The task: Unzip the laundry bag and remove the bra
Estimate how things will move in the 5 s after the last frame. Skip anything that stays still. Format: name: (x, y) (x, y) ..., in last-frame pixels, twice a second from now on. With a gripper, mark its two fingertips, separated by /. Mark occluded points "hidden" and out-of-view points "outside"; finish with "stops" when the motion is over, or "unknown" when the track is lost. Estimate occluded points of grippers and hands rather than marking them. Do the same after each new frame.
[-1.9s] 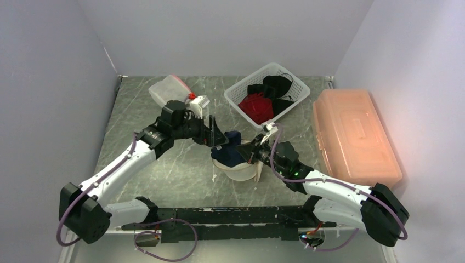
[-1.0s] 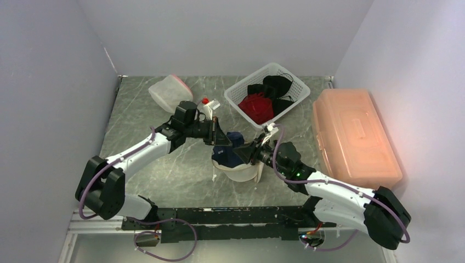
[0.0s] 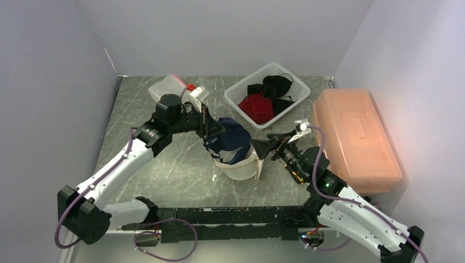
navy blue bra: (229, 140) (228, 130) (228, 123) (227, 124) (228, 124) (228, 124) (231, 126) (241, 113) (254, 93) (267, 73) (262, 70)
robot's left gripper: (225, 129)/(225, 129) (219, 116)/(220, 116) (212, 103)/(212, 104) (212, 104)/(212, 104) (213, 103)/(213, 103) (214, 104)/(215, 104) (208, 90)/(217, 115) (171, 91)/(191, 115) (176, 106)/(194, 122) (188, 124)/(203, 132) (194, 131)/(209, 135)
robot's right gripper: (251, 139)/(267, 134) (255, 137)/(271, 133) (255, 135)/(270, 124) (244, 134)/(252, 117) (235, 133)/(239, 121) (231, 128)/(233, 122) (232, 123)/(233, 123) (240, 95)/(241, 94) (250, 65)/(250, 64) (275, 40)/(275, 41) (267, 45)/(267, 45)

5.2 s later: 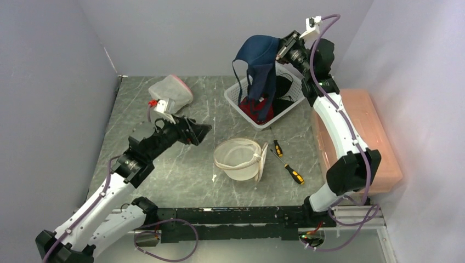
navy blue bra: (259, 70) (255, 99) (254, 101) (254, 101) (254, 101) (254, 102) (250, 102) (236, 99) (234, 93) (232, 91) (238, 87)
robot's left gripper: (195, 120)/(211, 125) (210, 83)/(220, 90) (228, 88)/(230, 89) (235, 92)/(232, 92) (238, 99)/(234, 99) (241, 104)/(240, 104) (237, 99)/(237, 99) (230, 83)/(230, 83) (229, 74)/(229, 74) (224, 79)/(224, 79) (234, 66)/(234, 66)
robot's right gripper: (262, 43)/(262, 44) (255, 71)/(256, 71) (253, 77)/(253, 76) (254, 76)/(254, 76) (252, 74)/(252, 74) (249, 75)/(250, 75) (249, 82)/(252, 77) (248, 89)/(254, 83) (252, 96)/(259, 91) (252, 103)/(258, 97) (242, 101)/(245, 93)

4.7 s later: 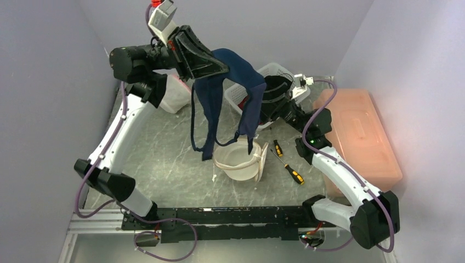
navy blue bra: (230, 91) (246, 84) (242, 81) (239, 76) (241, 81) (250, 84) (258, 87) (254, 89) (248, 83) (241, 67) (257, 68)
robot's left gripper: (229, 67)/(229, 67) (236, 65)/(236, 65) (241, 62)/(241, 62) (236, 51)/(236, 51) (234, 55)/(234, 55) (246, 64)/(246, 64) (251, 67)/(251, 67) (253, 60)/(253, 60) (214, 61)/(223, 57) (166, 85)/(182, 78) (174, 118)/(192, 111)
robot's right gripper: (244, 102)/(248, 94) (237, 100)/(239, 90) (239, 97)/(247, 90) (268, 101)/(279, 98) (255, 94)/(263, 89) (241, 86)/(245, 74) (240, 79)/(242, 69) (240, 71)/(240, 70) (252, 59)/(253, 59) (248, 44)/(249, 44) (271, 34)/(271, 34)

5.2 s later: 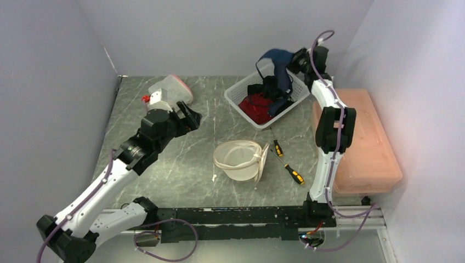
navy blue bra: (278, 76) (270, 76) (265, 90) (264, 91) (262, 96) (264, 98) (266, 97) (267, 97) (265, 90) (266, 86) (261, 85)
robot's left gripper: (182, 121)/(200, 115) (192, 128)/(209, 121) (197, 133)/(213, 126) (198, 135)/(213, 129) (198, 139)/(213, 132) (200, 141)/(214, 134) (201, 143)/(216, 136) stops
robot's right gripper: (279, 59)/(279, 59) (268, 57)/(268, 57) (270, 77)/(270, 77) (267, 73)/(267, 74) (265, 87)/(266, 90) (273, 87)/(277, 92) (277, 88)/(284, 95) (279, 89)/(280, 90) (273, 71)/(273, 71) (274, 60)/(275, 61) (270, 70)/(270, 70)

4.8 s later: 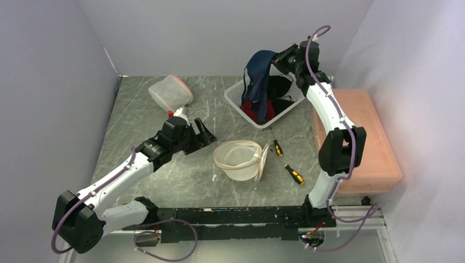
navy blue bra: (259, 80) (266, 96) (269, 101) (270, 102) (270, 103) (270, 103) (271, 102) (272, 98) (276, 95) stops
robot's right gripper: (269, 58)/(270, 59) (278, 84)/(278, 84) (284, 89)/(291, 97) (267, 89)/(279, 96) (262, 99)/(276, 111) (262, 101)/(269, 108) (263, 99)/(264, 99) (272, 83)/(273, 83) (291, 75)/(291, 75) (299, 61)/(299, 68) (299, 56)/(301, 65)

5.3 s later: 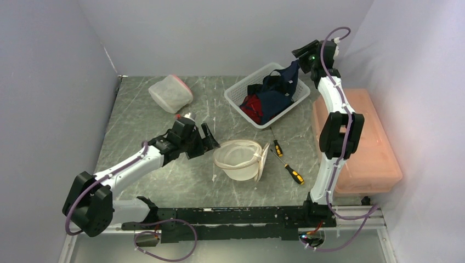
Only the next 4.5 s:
navy blue bra: (278, 93) (278, 95) (278, 95) (278, 95) (278, 95) (278, 95) (276, 95) (269, 97) stops
robot's left gripper: (204, 152)/(219, 146) (234, 104)/(248, 100) (251, 107)/(263, 103) (256, 111)/(268, 106) (255, 111)/(265, 106) (259, 113)/(267, 109) (263, 112)/(263, 112) (252, 101)/(252, 101) (239, 103)/(248, 98) (235, 104)/(247, 101)
robot's right gripper: (293, 53)/(298, 62) (290, 74)/(295, 83) (290, 72)/(296, 80) (291, 72)/(296, 80) (291, 72)/(296, 80) (291, 72)/(296, 80) (290, 70)/(296, 78) (286, 65)/(292, 74) (283, 63)/(289, 72) (268, 67)/(277, 74)

